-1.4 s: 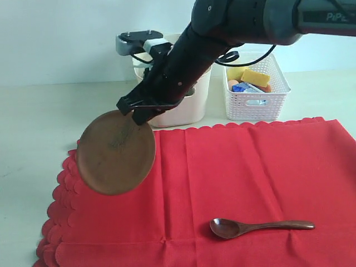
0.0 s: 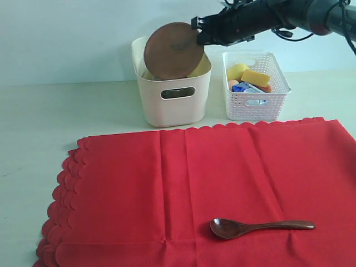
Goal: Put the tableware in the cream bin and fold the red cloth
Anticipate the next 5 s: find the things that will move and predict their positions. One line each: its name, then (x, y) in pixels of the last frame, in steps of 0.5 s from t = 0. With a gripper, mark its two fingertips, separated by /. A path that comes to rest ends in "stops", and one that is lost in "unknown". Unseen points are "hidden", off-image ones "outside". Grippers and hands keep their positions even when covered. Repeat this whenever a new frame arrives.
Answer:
brown wooden plate: (174, 51) (173, 58) (173, 64) (171, 67) (168, 68) stops
dark wooden spoon: (261, 228) (261, 228) (261, 228) (261, 228) (261, 228) (261, 228) (261, 228) (261, 228) (262, 227) (254, 200) (203, 106)
cream plastic bin: (172, 81) (172, 81) (172, 81) (169, 82) (164, 82) (161, 82) stops
robot's right gripper: (198, 42)/(201, 42) (186, 42)/(203, 45) (184, 56)/(201, 58) (202, 61)/(221, 62) (182, 72)/(198, 79) (216, 45)/(233, 45) (243, 130)/(254, 123) (267, 235)/(266, 211) (265, 233)/(263, 211) (264, 221)/(263, 215) (196, 80)/(199, 76)

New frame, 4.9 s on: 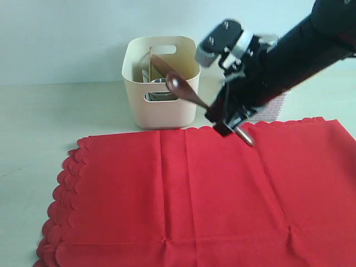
dark wooden spoon: (208, 108) (183, 98) (159, 87) (139, 79) hidden hidden hidden hidden hidden hidden hidden
robot's right gripper: (207, 116)/(210, 111) (166, 11)/(170, 9) (162, 63)/(170, 59) (165, 45)/(180, 40) (220, 43)/(220, 43) (307, 61)/(308, 61) outside outside outside outside outside

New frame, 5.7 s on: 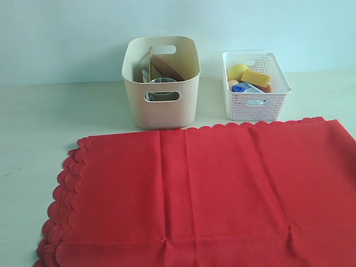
robot's left gripper: outside outside outside outside outside outside outside outside outside outside (16, 209)/(17, 209)

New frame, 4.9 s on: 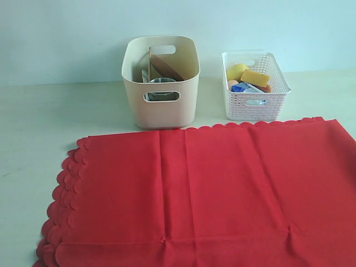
robot's left gripper: (7, 199)/(7, 199) (27, 248)/(56, 241) (44, 251)/(73, 243) (49, 253)/(77, 244) (60, 251)/(94, 239) (76, 253)/(99, 244) (88, 239)/(89, 238) (109, 187)/(111, 186) (137, 181)/(139, 181) (177, 189)/(178, 189) (160, 206)/(162, 206)

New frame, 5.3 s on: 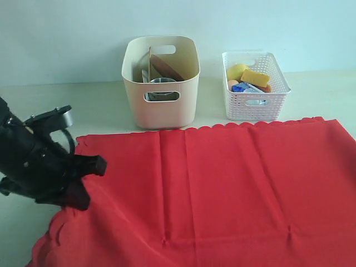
red scalloped cloth: (205, 195) (198, 195) (198, 195) (198, 195) (199, 195) (204, 194) (213, 194) (233, 191) (251, 185) (265, 181) (274, 183)
robot's left gripper: (108, 206)/(110, 205) (50, 225)/(97, 216) outside outside outside (74, 244)/(75, 244) (122, 227)/(123, 226) (209, 206)/(211, 206) (298, 167)/(300, 167) outside outside

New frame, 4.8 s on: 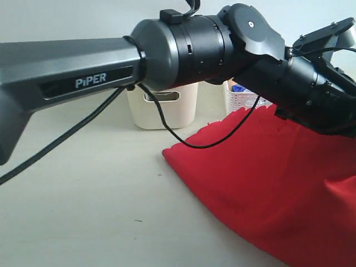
robot's left gripper: outside outside outside (354, 233)/outside (345, 190)/outside (233, 145)/(288, 181) (131, 89)/(186, 112) (36, 67)/(94, 104) (17, 75)/(74, 112) (17, 73)/(74, 110) (19, 82)/(76, 120)
robot's right gripper: outside outside outside outside outside outside (326, 148)/outside (265, 155)/(299, 149) (250, 139)/(272, 133) (239, 146)/(255, 142) (244, 154)/(258, 151)

